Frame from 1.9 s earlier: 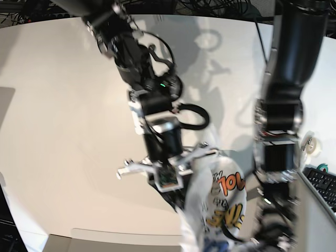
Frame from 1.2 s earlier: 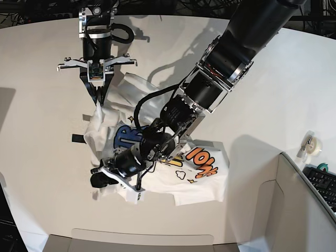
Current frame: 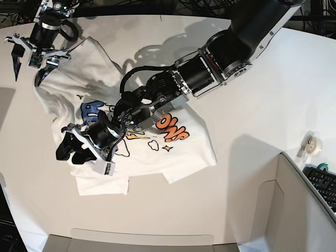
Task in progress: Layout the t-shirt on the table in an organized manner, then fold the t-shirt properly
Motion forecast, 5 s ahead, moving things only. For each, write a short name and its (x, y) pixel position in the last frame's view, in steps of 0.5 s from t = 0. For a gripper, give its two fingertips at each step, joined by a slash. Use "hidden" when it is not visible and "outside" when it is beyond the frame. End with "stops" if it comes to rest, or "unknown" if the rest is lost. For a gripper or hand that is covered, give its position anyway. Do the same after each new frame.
white printed t-shirt: (120, 122) (97, 122) (97, 122) (97, 122) (97, 122) (96, 120) (99, 119) (103, 120) (106, 120) (109, 120) (110, 121)
robot's left gripper: (73, 164)/(59, 161) (109, 173)/(94, 169) (182, 161)/(171, 165) (166, 168)/(156, 175) (155, 159)/(152, 161) (161, 169)/(157, 171) (177, 155)/(173, 155) (238, 172)/(234, 171) (240, 208)/(227, 210) (218, 117)/(206, 119) (217, 96)/(205, 97)
robot's right gripper: (37, 80)/(21, 75) (14, 91)/outside (45, 125)/(27, 119) (62, 79)/(51, 77) (55, 60)/(55, 60) (52, 51)/(52, 51) (53, 52)/(52, 52) (52, 52)/(52, 52) (50, 85)/(47, 85) (102, 102)/(93, 103) (125, 78)/(117, 81)

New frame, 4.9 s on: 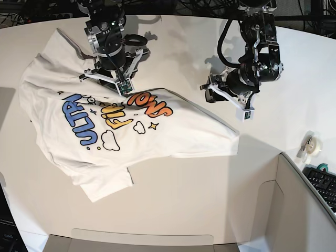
white printed t-shirt: (109, 120) (111, 122) (112, 124) (113, 126) (113, 126) (114, 126) (115, 126) (116, 126) (116, 127) (113, 125) (105, 122)
robot's left gripper: (217, 97)/(205, 98) (217, 91)/(205, 93) (223, 91)/(211, 92) (226, 86)/(214, 88) (214, 104)/(205, 111) (210, 95)/(202, 102) (193, 101)/(193, 102) (212, 96)/(211, 97) (226, 114)/(226, 114) (173, 104)/(173, 104) (144, 132)/(144, 132)
robot's right gripper: (124, 82)/(117, 85) (132, 91)/(125, 93) (137, 117)/(129, 120) (158, 107)/(151, 111) (112, 131)/(104, 133) (127, 126)/(121, 130) (130, 124)/(124, 127) stops

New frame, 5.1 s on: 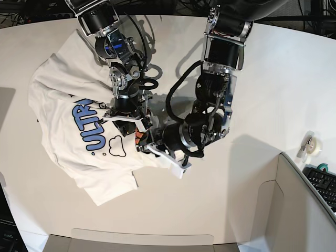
white printed t-shirt: (104, 121) (107, 120) (107, 120) (107, 120) (107, 120) (106, 121) (103, 123) (96, 122) (98, 117) (98, 117) (96, 118)
robot's left gripper: (142, 142)/(142, 142) (120, 145)/(120, 145) (197, 148)/(196, 149) (195, 104)/(195, 104) (176, 86)/(176, 86) (179, 115)/(179, 115) (168, 151)/(167, 151) (120, 154)/(119, 154) (139, 186)/(138, 187) (199, 155)/(195, 159) (207, 99)/(203, 103)
robot's right gripper: (130, 121)/(124, 125) (131, 120)/(125, 123) (132, 120)/(126, 123) (132, 120)/(126, 123) (132, 120)/(126, 123) (132, 120)/(126, 123) (132, 120)/(126, 123) (132, 120)/(126, 123) (129, 115)/(122, 118) (67, 131)/(59, 130) (75, 126)/(68, 127)

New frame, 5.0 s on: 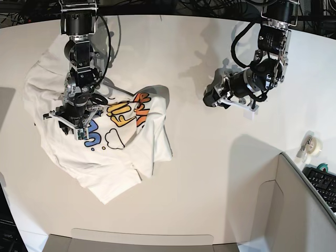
white printed t-shirt: (96, 118) (96, 118) (95, 118) (95, 118) (95, 118) (96, 118) (97, 118) (98, 111) stops
robot's left gripper: (207, 99)/(203, 103) (179, 109)/(174, 113) (149, 117)/(149, 117) (102, 120)/(101, 120) (163, 155)/(152, 161) (181, 172)/(168, 181) (160, 169)/(146, 176) (152, 164)/(137, 169) (141, 164)/(126, 169) (141, 152)/(126, 155) (150, 182)/(149, 183)
robot's right gripper: (75, 126)/(68, 127) (81, 124)/(74, 125) (83, 123)/(76, 124) (84, 123)/(77, 124) (84, 123)/(77, 124) (88, 121)/(81, 122) (90, 120)/(83, 121) (96, 107)/(89, 109) (100, 104)/(93, 105) stops

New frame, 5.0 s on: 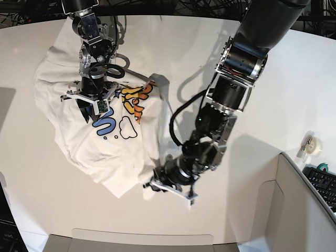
white printed t-shirt: (98, 111) (114, 121) (107, 121) (107, 121) (107, 121) (107, 121) (107, 121) (105, 122) (103, 123) (102, 125) (103, 126)
robot's left gripper: (150, 182)/(149, 183) (220, 196)/(219, 197) (234, 187)/(234, 188) (241, 187)/(241, 188) (254, 170)/(248, 184) (219, 117)/(219, 118) (186, 95)/(186, 96) (175, 111)/(174, 112) (147, 127)/(147, 128) (150, 139)/(149, 140) (131, 146)/(130, 146)
robot's right gripper: (99, 104)/(92, 106) (92, 106)/(85, 108) (71, 106)/(65, 106) (66, 112)/(59, 112) (62, 120)/(55, 119) (101, 137)/(93, 138) (123, 142)/(116, 145) (117, 134)/(110, 136) (115, 131)/(110, 133) (63, 124)/(61, 124) (81, 123)/(79, 124)

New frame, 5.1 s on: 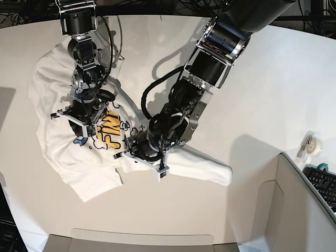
white printed t-shirt: (103, 126) (107, 126) (108, 127) (109, 127) (110, 128) (110, 128) (111, 129) (113, 129) (118, 128) (121, 127) (125, 125)
robot's left gripper: (130, 151)/(128, 151) (120, 152)/(119, 153) (147, 149)/(135, 151) (192, 116)/(179, 121) (185, 118)/(170, 120) (174, 121)/(158, 124) (179, 131)/(163, 133) (177, 132)/(173, 133) (191, 138)/(190, 138) (202, 133)/(200, 133) (196, 123)/(195, 122)
robot's right gripper: (83, 123)/(81, 124) (90, 121)/(87, 121) (94, 122)/(91, 122) (94, 122)/(91, 122) (94, 122)/(92, 122) (94, 122)/(92, 122) (94, 122)/(92, 122) (94, 122)/(92, 122) (94, 122)/(91, 123) (91, 123)/(89, 123) (89, 124)/(87, 124)

